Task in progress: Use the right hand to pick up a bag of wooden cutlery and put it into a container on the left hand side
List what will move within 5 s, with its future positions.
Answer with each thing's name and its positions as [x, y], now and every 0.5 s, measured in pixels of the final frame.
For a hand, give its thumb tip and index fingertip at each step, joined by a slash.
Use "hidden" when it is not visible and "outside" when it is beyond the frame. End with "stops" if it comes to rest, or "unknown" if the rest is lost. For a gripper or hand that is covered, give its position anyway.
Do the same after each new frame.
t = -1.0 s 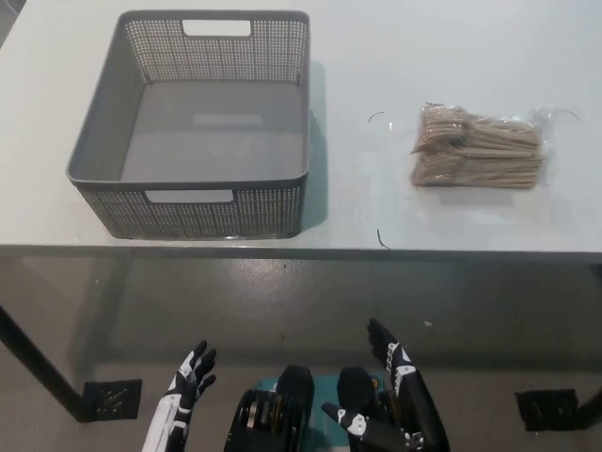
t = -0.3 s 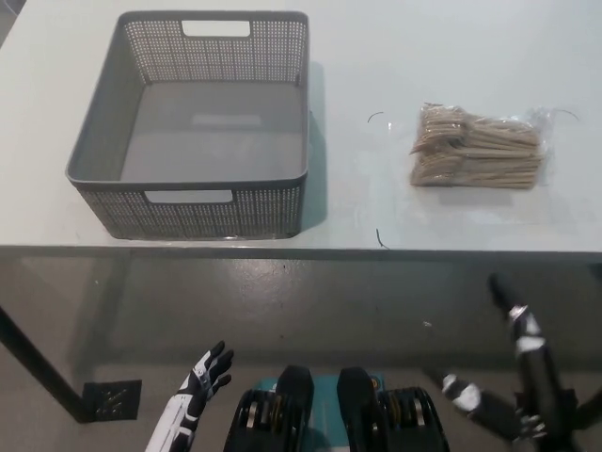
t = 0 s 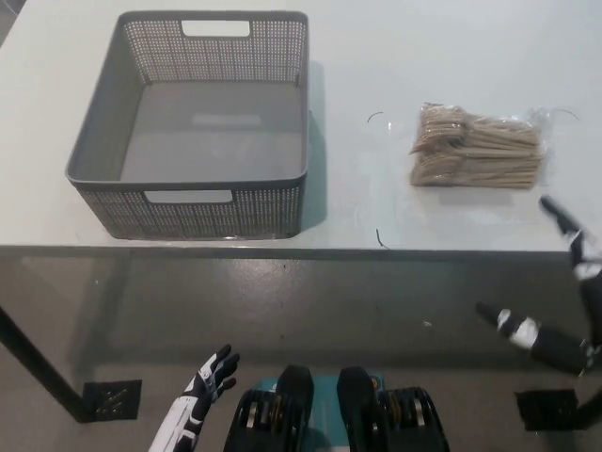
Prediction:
clear bag of wooden forks: [480, 149] [480, 149] [480, 149] [480, 149] [480, 149] [480, 149] [479, 150] [471, 159] [463, 152] [444, 126] [429, 73]
left robot hand: [235, 380]/[229, 346] [238, 382]/[234, 347] [240, 379]/[235, 344] [240, 378]/[235, 342] [239, 378]/[234, 343] [236, 383]/[231, 347] [232, 391]/[227, 355] [231, 388]/[225, 352] [233, 380]/[227, 344] [233, 372]/[227, 336] [232, 366]/[227, 331]
right robot hand: [477, 307]/[543, 199] [540, 148]/[588, 50] [503, 86]/[528, 4] [492, 106]/[505, 38] [483, 132]/[490, 72] [475, 157]/[481, 102] [491, 173]/[501, 120] [480, 192]/[495, 138] [476, 180]/[483, 131] [453, 157]/[469, 112] [432, 107]/[461, 65]

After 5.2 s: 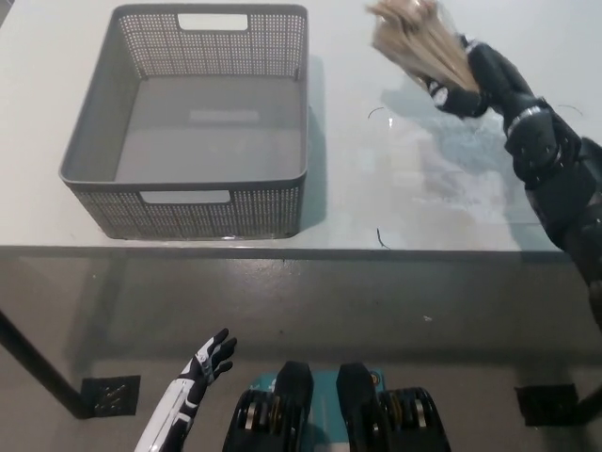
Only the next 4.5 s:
clear bag of wooden forks: [424, 45] [360, 12] [263, 14] [207, 58] [206, 131] [188, 156] stops
left robot hand: [231, 364]/[227, 330] [232, 363]/[228, 329] [233, 364]/[230, 329] [236, 364]/[233, 329] [237, 362]/[236, 328] [238, 357]/[238, 324] [238, 355]/[239, 322] [238, 356]/[239, 322] [237, 353]/[237, 319] [235, 347]/[234, 314]
right robot hand: [425, 81]/[459, 39] [360, 44]/[393, 2] [268, 45]/[295, 2] [209, 64]/[232, 4] [196, 79]/[214, 4] [224, 58]/[247, 0] [273, 33]/[308, 4] [337, 148]/[368, 52] [378, 297]/[414, 209] [407, 357]/[437, 286]

